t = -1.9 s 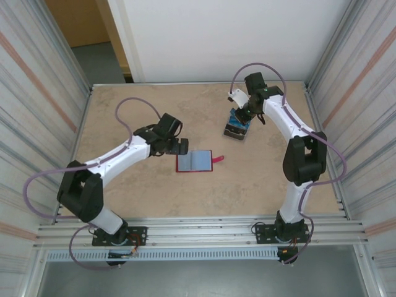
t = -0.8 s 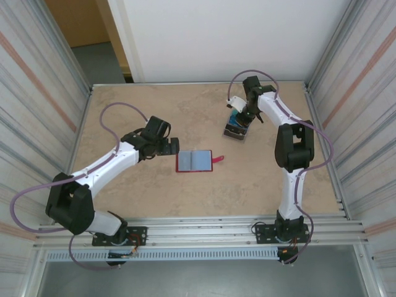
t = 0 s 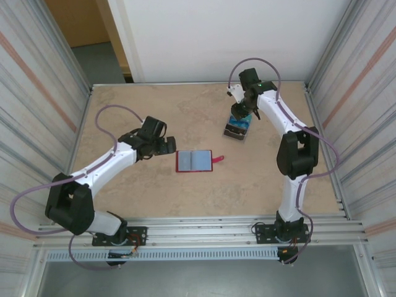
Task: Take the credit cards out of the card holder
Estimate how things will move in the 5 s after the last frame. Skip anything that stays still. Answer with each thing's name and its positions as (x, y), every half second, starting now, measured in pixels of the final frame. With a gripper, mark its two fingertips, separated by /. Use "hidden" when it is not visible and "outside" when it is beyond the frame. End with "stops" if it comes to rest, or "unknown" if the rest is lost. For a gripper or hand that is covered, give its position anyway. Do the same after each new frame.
red card holder: (194, 161) (194, 161) (194, 161) (194, 161) (194, 161) (194, 161) (194, 161) (197, 161) (200, 160) (201, 159) (203, 159)
robot's left gripper: (149, 146)/(170, 143) (130, 156)/(150, 147) (130, 157)/(150, 147) (132, 156)/(151, 146) (133, 156)/(152, 147) (134, 157)/(153, 147) (135, 156)/(154, 146) (135, 153)/(155, 144) stops
robot's right gripper: (236, 114)/(242, 110) (198, 152)/(208, 148) (176, 165)/(187, 159) (178, 166)/(189, 160) (178, 166)/(189, 161) (176, 168)/(188, 163) (179, 166)/(184, 164) (183, 165)/(189, 162) (187, 163)/(195, 159) (189, 160)/(197, 156) (186, 166)/(195, 162)

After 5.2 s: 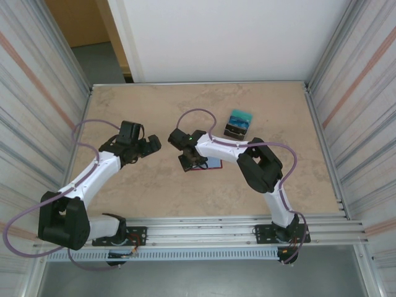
red card holder: (204, 158) (205, 159) (208, 158) (215, 155) (218, 153) stops
robot's left gripper: (136, 151)/(155, 142) (136, 151)/(155, 142) (142, 148)/(162, 141) (147, 147)/(167, 141) (149, 146)/(169, 140) (157, 144)/(178, 140) (171, 144)/(192, 142) (176, 147)/(196, 147) (181, 151)/(201, 151) stops
robot's right gripper: (187, 167)/(195, 164) (190, 165)/(194, 164) (194, 159)/(197, 158) (205, 159)/(209, 158) (216, 154)/(221, 153) (226, 154)/(232, 153) (238, 157)/(243, 157) (223, 148)/(229, 149) (212, 151)/(217, 152) stops

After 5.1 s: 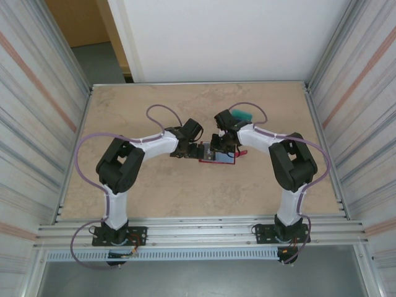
black credit card: (209, 152) (209, 152) (209, 152) (205, 152) (203, 151) (202, 151) (201, 151) (202, 150) (206, 150) (210, 150) (210, 152)
robot's right gripper: (212, 149)/(216, 150) (210, 150)/(215, 151) (210, 150)/(216, 151) (205, 150)/(209, 151) (204, 149)/(207, 150) (203, 148)/(204, 149) (204, 148)/(205, 149) (205, 145)/(206, 147) (207, 146)/(208, 147) (215, 147)/(215, 148) (213, 148)/(214, 149)

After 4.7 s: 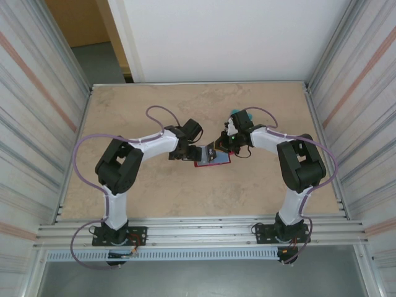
red card holder: (212, 154) (211, 155) (210, 154) (209, 154) (207, 154) (204, 154) stops
black credit card: (211, 152) (210, 153) (217, 147) (230, 129) (235, 126) (237, 128) stops
robot's left gripper: (180, 156)/(197, 156) (183, 155)/(201, 156) (182, 155)/(199, 155) (179, 154)/(197, 154) (176, 153)/(194, 153) (170, 153)/(189, 153) (169, 149)/(190, 149) (169, 147)/(190, 147) (167, 146)/(188, 145) (164, 145)/(186, 144) (163, 145)/(184, 144)
robot's right gripper: (214, 148)/(214, 148) (209, 149)/(211, 150) (215, 145)/(215, 145) (231, 120)/(231, 120) (233, 123)/(233, 123) (236, 124)/(236, 124) (236, 126)/(236, 126) (233, 122)/(233, 122) (235, 123)/(235, 122) (235, 127)/(235, 126) (233, 126)/(236, 122)

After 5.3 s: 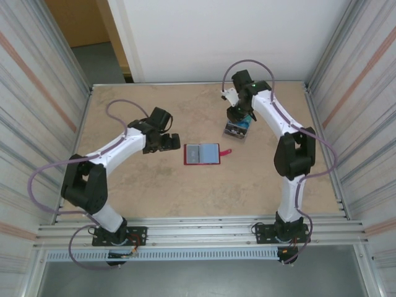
red card holder: (202, 154) (202, 154) (202, 154) (202, 154) (200, 152) (200, 151) (205, 148) (207, 147) stops
robot's left gripper: (154, 146)/(175, 143) (134, 152)/(154, 144) (132, 153)/(153, 145) (133, 153)/(153, 145) (133, 153)/(153, 145) (133, 152)/(153, 144) (134, 150)/(154, 141) (138, 146)/(159, 138) (161, 141)/(182, 139) (170, 145)/(191, 146) (171, 147)/(191, 147)
robot's right gripper: (232, 119)/(237, 114) (193, 155)/(201, 151) (183, 159)/(193, 154) (184, 159)/(192, 156) (185, 158)/(189, 157) (187, 156)/(190, 155) (191, 153)/(196, 152) (202, 145)/(208, 144) (223, 143)/(229, 142) (219, 133)/(224, 133) (205, 142)/(208, 142)

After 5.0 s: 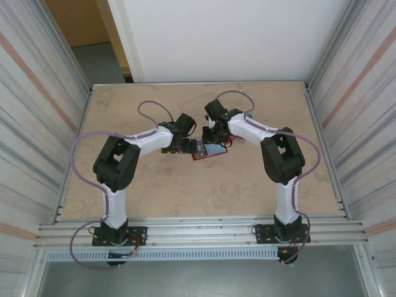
robot's right gripper: (205, 142)/(208, 142) (201, 145)/(206, 145) (201, 146)/(205, 146) (200, 144)/(205, 144) (200, 147)/(205, 147) (199, 148)/(206, 147) (196, 149)/(201, 150) (196, 148)/(199, 149) (193, 144)/(194, 145) (194, 143)/(196, 145) (196, 142)/(197, 142)

